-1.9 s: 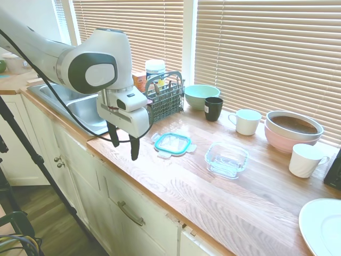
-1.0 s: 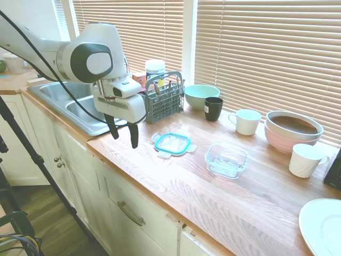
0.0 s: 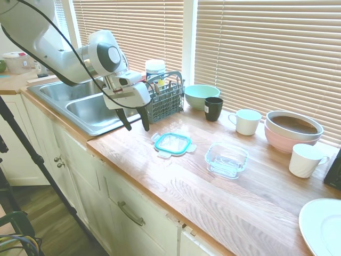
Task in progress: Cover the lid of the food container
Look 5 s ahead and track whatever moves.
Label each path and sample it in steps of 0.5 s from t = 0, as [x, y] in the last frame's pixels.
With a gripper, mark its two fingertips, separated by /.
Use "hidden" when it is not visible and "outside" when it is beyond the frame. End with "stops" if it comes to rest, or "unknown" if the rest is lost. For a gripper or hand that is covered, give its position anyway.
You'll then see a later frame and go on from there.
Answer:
clear lid with teal rim: [173, 144] [173, 144] [173, 144] [173, 144] [174, 145] [175, 145] [178, 147] [177, 148] [174, 147] [169, 145] [167, 140]
gripper: [144, 128]/[130, 128] [157, 129]/[142, 130] [164, 132]/[150, 133] [172, 133]/[158, 134] [173, 133]/[159, 135] [173, 133]/[159, 135] [169, 136]/[160, 137] [164, 138]/[161, 138] [160, 137]/[160, 137] [156, 132]/[156, 132] [157, 121]/[157, 121]

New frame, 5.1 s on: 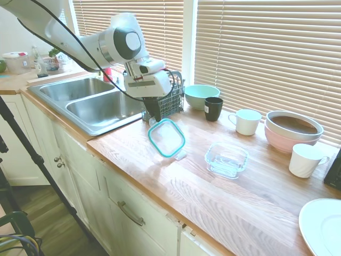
clear lid with teal rim: [166, 138] [162, 129] [165, 122] [175, 123] [184, 124] [193, 126] [197, 127] [201, 128] [205, 131] [211, 136] [218, 140]
gripper: [157, 119]/[157, 119] [158, 109]/[158, 109] [162, 101]/[162, 101] [174, 100]/[174, 100] [185, 105]/[185, 105] [195, 105]/[195, 105] [197, 104]/[197, 104] [202, 105]/[202, 105] [207, 109]/[207, 109] [219, 115]/[219, 115] [232, 122]/[232, 122]

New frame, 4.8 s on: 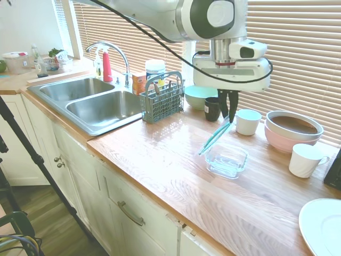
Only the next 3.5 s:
clear lid with teal rim: [216, 138] [220, 143] [226, 149] [228, 153] [228, 152] [226, 151] [223, 149] [221, 149]
clear glass food container: [226, 160] [227, 161] [228, 161] [228, 161] [227, 159] [225, 156] [223, 155] [221, 155]
gripper: [227, 119]/[227, 119] [239, 128]/[239, 128] [249, 141]/[249, 141] [254, 152]/[254, 152] [253, 154]/[253, 154] [250, 152]/[250, 152] [246, 152]/[246, 152] [247, 154]/[243, 153]

